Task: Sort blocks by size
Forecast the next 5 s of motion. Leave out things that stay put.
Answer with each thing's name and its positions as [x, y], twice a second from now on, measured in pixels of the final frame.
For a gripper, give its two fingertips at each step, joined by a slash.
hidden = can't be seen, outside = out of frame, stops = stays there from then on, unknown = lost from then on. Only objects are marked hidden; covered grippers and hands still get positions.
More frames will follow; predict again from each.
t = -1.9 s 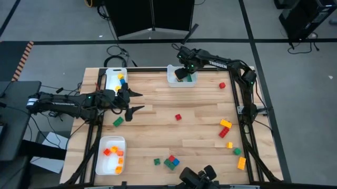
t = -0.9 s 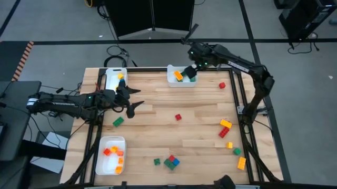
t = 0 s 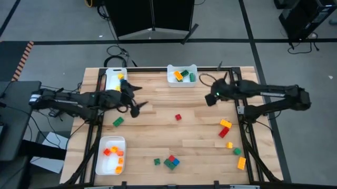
small green block: [157, 162] [157, 162] [157, 162] [157, 162] [157, 162] [154, 161] [149, 159] stops
long green block: [170, 164] [170, 164] hidden hidden hidden [168, 164] hidden hidden [165, 156] stops
robot's left gripper: [143, 89]/[148, 102] [172, 111]/[174, 126] [181, 133]/[179, 148] [180, 146]/[176, 160] [179, 150]/[174, 164] [181, 154]/[177, 168] [180, 154]/[175, 166] [179, 157]/[177, 163] [180, 155]/[178, 159] [182, 142]/[182, 146] [170, 125]/[170, 129]
robot's right gripper: [209, 97]/[219, 93] [209, 109]/[217, 101] [211, 109]/[218, 101] [211, 108]/[218, 100] [211, 107]/[218, 99] [211, 107]/[217, 99] [211, 106]/[217, 99] stops

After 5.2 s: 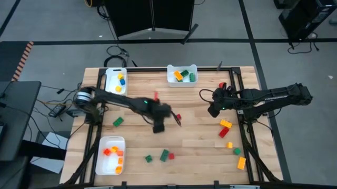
robot's left gripper: [161, 116]/[162, 120] [134, 93]/[136, 97] [114, 79]/[118, 81] [115, 79]/[119, 79] [116, 80]/[120, 80] [115, 80]/[121, 80] [112, 75]/[119, 76] [119, 72]/[126, 75] [136, 82]/[140, 87] [140, 92]/[144, 99] [143, 92]/[146, 99]
robot's right gripper: [210, 103]/[216, 96] [208, 102]/[215, 96] [208, 99]/[216, 95] [207, 99]/[215, 95] [206, 99]/[215, 95] [206, 99]/[215, 95] [206, 99]/[215, 95] [206, 99]/[214, 95] [205, 99]/[213, 95] [202, 100]/[210, 95] [202, 107]/[210, 100]

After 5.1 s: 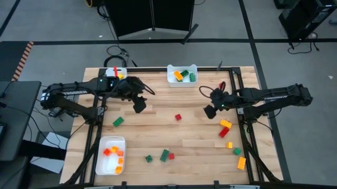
small red block: [178, 117] [178, 117] [178, 117] [178, 117] [178, 117] [178, 117] [178, 117] [176, 115] [173, 110] [167, 109] [164, 108]
robot's left gripper: [143, 93]/[147, 99] [144, 93]/[147, 100] [144, 93]/[148, 99] [146, 99]/[148, 107] [142, 105]/[144, 112] [141, 106]/[143, 113] [142, 106]/[144, 112] [147, 102]/[149, 109] [147, 96]/[148, 104] [155, 100]/[155, 109] [162, 102]/[161, 110]
robot's right gripper: [204, 109]/[211, 103] [209, 122]/[216, 115] [201, 121]/[206, 112] [180, 118]/[183, 109] [179, 119]/[181, 111] [177, 122]/[178, 113] [176, 121]/[177, 116] [176, 120]/[177, 116] [170, 112]/[172, 108] [165, 111]/[165, 107] [162, 109]/[162, 106]

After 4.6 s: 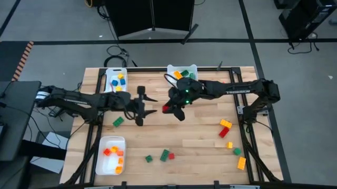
small red block: [165, 109] [163, 107] [161, 106] [160, 106] [158, 106] [151, 107] [143, 109] hidden hidden hidden hidden
robot's left gripper: [158, 101]/[157, 110] [162, 102]/[161, 109] [164, 101]/[163, 109] [166, 104]/[165, 108] [165, 102]/[165, 105] [164, 99]/[164, 103] [154, 103]/[154, 107] [126, 121]/[128, 123] [113, 140]/[116, 141] [116, 144]/[119, 144] [119, 146]/[123, 146]
robot's right gripper: [164, 113]/[164, 109] [161, 108]/[161, 104] [160, 108]/[160, 105] [160, 108]/[160, 105] [159, 106]/[159, 102] [160, 105]/[160, 98] [174, 110]/[175, 102] stops

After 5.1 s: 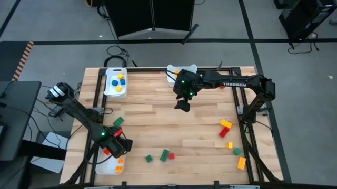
robot's left gripper: [119, 146]/[123, 146] [118, 146]/[124, 147] [116, 145]/[123, 147] [117, 126]/[122, 130] [130, 105]/[134, 111] [135, 103]/[137, 109] [137, 98]/[138, 105] [138, 97]/[139, 103] [135, 101]/[136, 107] [135, 106]/[136, 112] [135, 106]/[137, 112]
robot's right gripper: [175, 109]/[176, 100] [175, 109]/[176, 100] [175, 111]/[176, 102] [177, 110]/[180, 101] [184, 112]/[189, 103] [188, 115]/[196, 106] [190, 120]/[200, 113] [206, 121]/[215, 115] [220, 124]/[227, 117] [222, 126]/[226, 118] [225, 127]/[228, 123]

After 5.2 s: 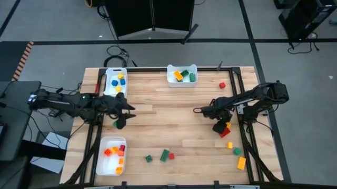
long yellow block: [226, 124] [210, 103] [195, 83] [183, 69] [186, 78] stops
robot's left gripper: [135, 109]/[136, 115] [125, 110]/[125, 116] [126, 109]/[126, 116] [130, 108]/[130, 115] [132, 108]/[132, 115] [133, 108]/[133, 114] [134, 104]/[135, 111] [134, 90]/[137, 96] [133, 86]/[136, 93] [133, 89]/[138, 96] [123, 101]/[128, 106]
robot's right gripper: [224, 126]/[226, 123] [211, 117]/[214, 113] [188, 79]/[191, 76] [183, 72]/[186, 70] [183, 75]/[189, 72] [185, 72]/[191, 68] [192, 80]/[197, 76] [192, 105]/[196, 102] [187, 116]/[190, 113] stops

